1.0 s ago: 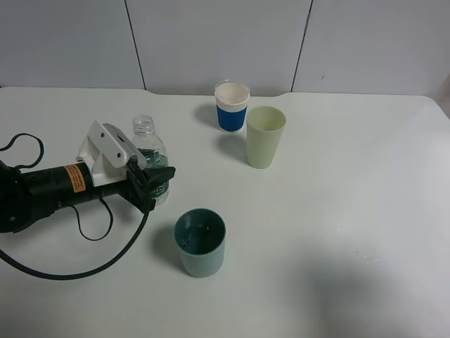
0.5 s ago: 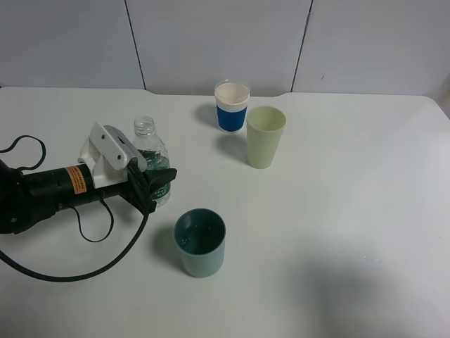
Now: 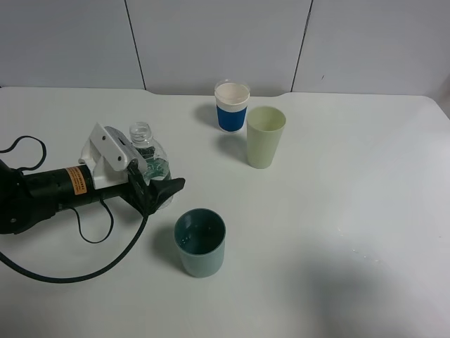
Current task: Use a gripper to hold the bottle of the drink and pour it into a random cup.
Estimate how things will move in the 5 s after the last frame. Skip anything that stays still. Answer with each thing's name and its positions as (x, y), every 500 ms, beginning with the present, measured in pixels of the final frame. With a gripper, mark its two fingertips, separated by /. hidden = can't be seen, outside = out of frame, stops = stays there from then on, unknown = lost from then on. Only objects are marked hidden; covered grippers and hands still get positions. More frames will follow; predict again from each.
gripper: (184, 182)/(150, 146) (178, 163)/(140, 126) (163, 136)/(119, 100) (124, 86)/(64, 53) (89, 52)/(14, 19) outside outside outside outside outside outside

